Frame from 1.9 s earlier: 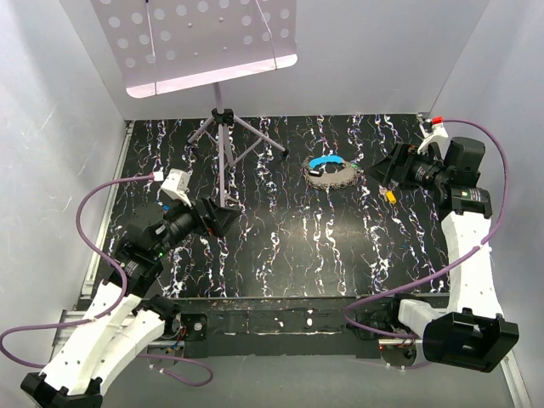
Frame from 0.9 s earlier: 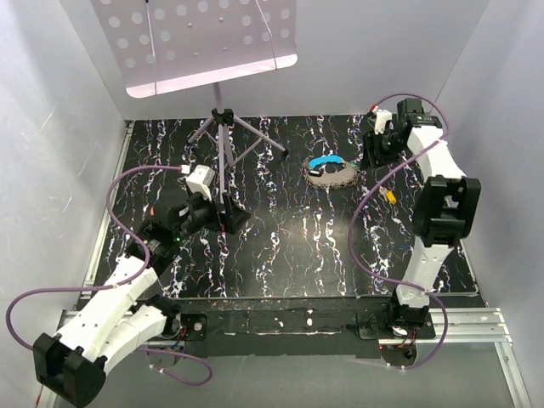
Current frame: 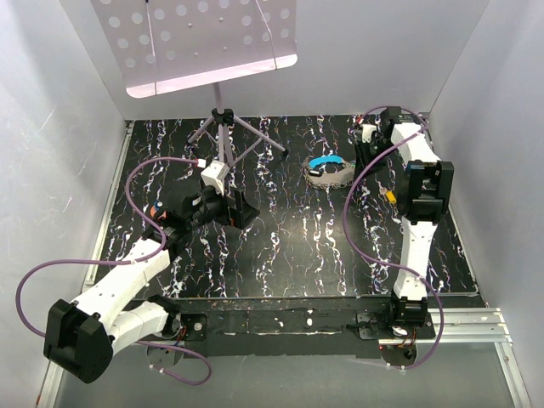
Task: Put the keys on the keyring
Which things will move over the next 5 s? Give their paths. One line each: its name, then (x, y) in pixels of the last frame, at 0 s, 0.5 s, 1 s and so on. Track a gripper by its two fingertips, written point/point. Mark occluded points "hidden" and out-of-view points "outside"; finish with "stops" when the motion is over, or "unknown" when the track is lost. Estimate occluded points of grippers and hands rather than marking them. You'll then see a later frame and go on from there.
large metal keyring with blue grip: (330, 172) (328, 171) (326, 171) (325, 170) (325, 170) (325, 170) (325, 170) (325, 170) (321, 185) (315, 212) (309, 235)
robot's left gripper: (236, 202)/(259, 211) (237, 203)/(260, 212) (238, 204)/(261, 211) (240, 206)/(262, 212) (242, 212)/(263, 215) (242, 212)/(263, 215) (242, 215)/(262, 217) (242, 215)/(262, 218) (241, 214)/(261, 217) (238, 214)/(258, 219) (233, 223)/(251, 229)
robot's right gripper: (355, 179)/(360, 178) (352, 179)/(357, 179) (348, 180)/(351, 180) (340, 180)/(341, 180) (337, 179)/(341, 179) (336, 180)/(340, 179) (336, 181)/(340, 181) (337, 181)/(341, 181) (340, 181)/(340, 181) (338, 199)/(338, 199) (318, 246)/(318, 246)

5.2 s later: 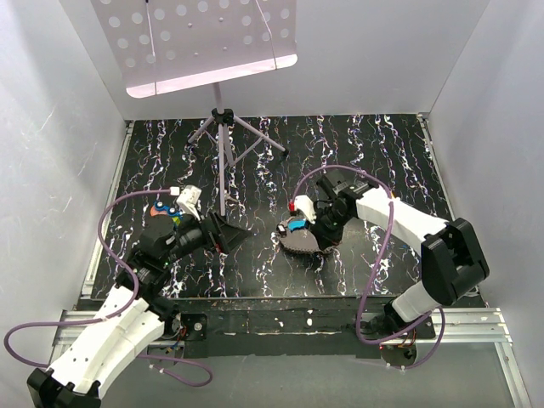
key with yellow tag: (388, 195) hidden hidden (388, 195) (388, 195) (388, 195) (388, 195) (390, 193) (390, 192) (386, 194) (377, 201)
robot's left gripper: (234, 227)/(252, 231) (237, 232)/(256, 234) (236, 225)/(256, 230) (234, 214)/(257, 228) stops
robot's right gripper: (320, 248)/(320, 248) (329, 251)/(331, 245) (358, 211)/(365, 207) (388, 188)/(396, 185) (380, 192)/(389, 188) (382, 191)/(390, 187) (383, 192)/(389, 189) (384, 188)/(384, 188) (386, 185)/(386, 185) (379, 189)/(379, 189) (372, 199)/(372, 199)

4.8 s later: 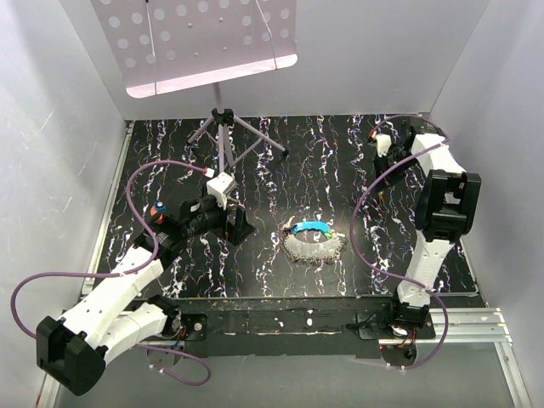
key with yellow tag: (382, 194) (367, 216) (360, 224) (362, 223) (363, 223) (363, 223) hidden hidden hidden (362, 223) (358, 216)
robot's right gripper: (376, 192)/(376, 192) (360, 216)/(360, 216) (350, 224)/(350, 224) (354, 216)/(358, 215) (356, 220)/(362, 209) (355, 222)/(356, 212) (356, 227)/(355, 219) (354, 229)/(353, 221) (354, 224)/(354, 220) (354, 224)/(354, 222) (354, 219)/(354, 219)

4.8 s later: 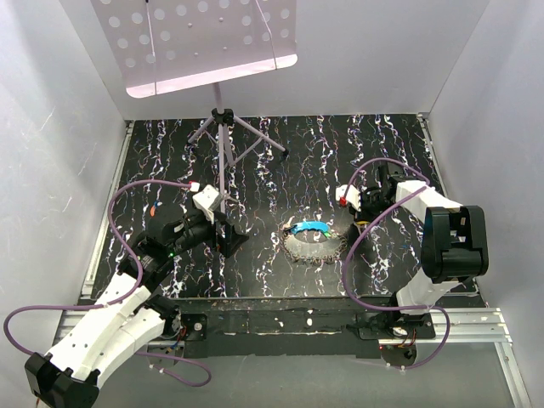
key with yellow tag: (361, 223) (350, 203) (348, 206) (323, 237) (321, 226) (320, 221) (319, 217) (320, 217) (321, 217) (317, 218) (311, 221)
robot's left gripper: (227, 217)/(249, 235) (238, 208)/(258, 227) (279, 193)/(289, 215) (297, 204)/(301, 230) (305, 209)/(308, 230) (311, 210)/(312, 219) (316, 210)/(317, 215) (318, 210)/(318, 214) (319, 212)/(319, 214) (317, 213)/(317, 214) (305, 212)/(305, 213)
robot's right gripper: (354, 220)/(354, 220) (353, 198)/(353, 198) (346, 196)/(346, 196) (325, 230)/(325, 230) (323, 217)/(323, 217) (321, 214)/(321, 214) (321, 211)/(321, 211) (320, 211)/(320, 211) (320, 211)/(320, 211) (320, 215)/(320, 212) (320, 222)/(320, 210)

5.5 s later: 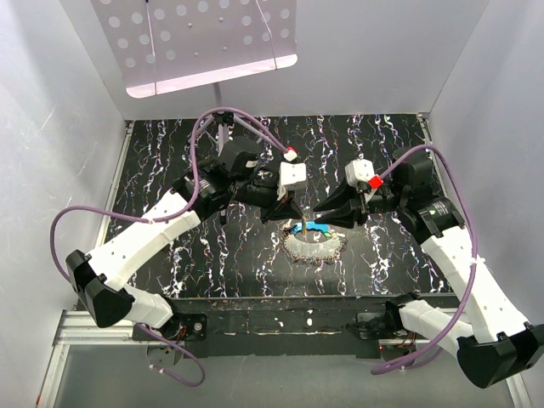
robot's left gripper: (302, 216)/(302, 218) (303, 216)/(303, 217) (304, 217)/(304, 218) (304, 217)/(304, 218) (304, 218)/(304, 219) (304, 218)/(304, 219) (300, 215)/(301, 223) (280, 209)/(284, 226) (291, 205)/(293, 214) (295, 206)/(296, 213) (296, 206)/(297, 211)
robot's right gripper: (313, 220)/(312, 209) (309, 219)/(307, 210) (306, 220)/(305, 213) (305, 219)/(304, 216) (305, 217)/(305, 217) (305, 218)/(305, 218) (305, 221)/(305, 221) (308, 219)/(308, 219) (305, 211)/(305, 211) (303, 208)/(303, 208) (301, 208)/(301, 208)

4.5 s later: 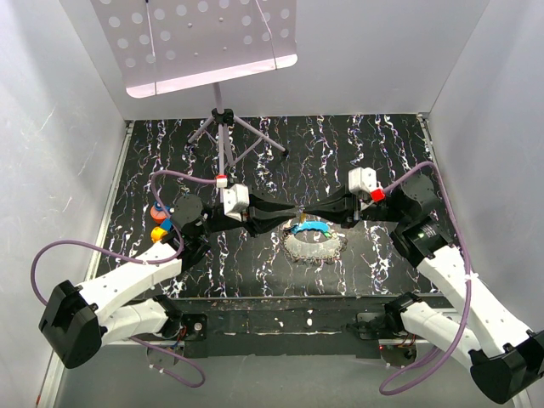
robot's left gripper: (295, 206)/(296, 213) (296, 206)/(297, 211) (298, 208)/(299, 212) (300, 211)/(300, 212) (299, 210)/(299, 212) (298, 210)/(298, 212) (291, 196)/(294, 208) (284, 199)/(285, 207) (288, 202)/(288, 210) (290, 203)/(291, 209) (292, 204)/(292, 209)

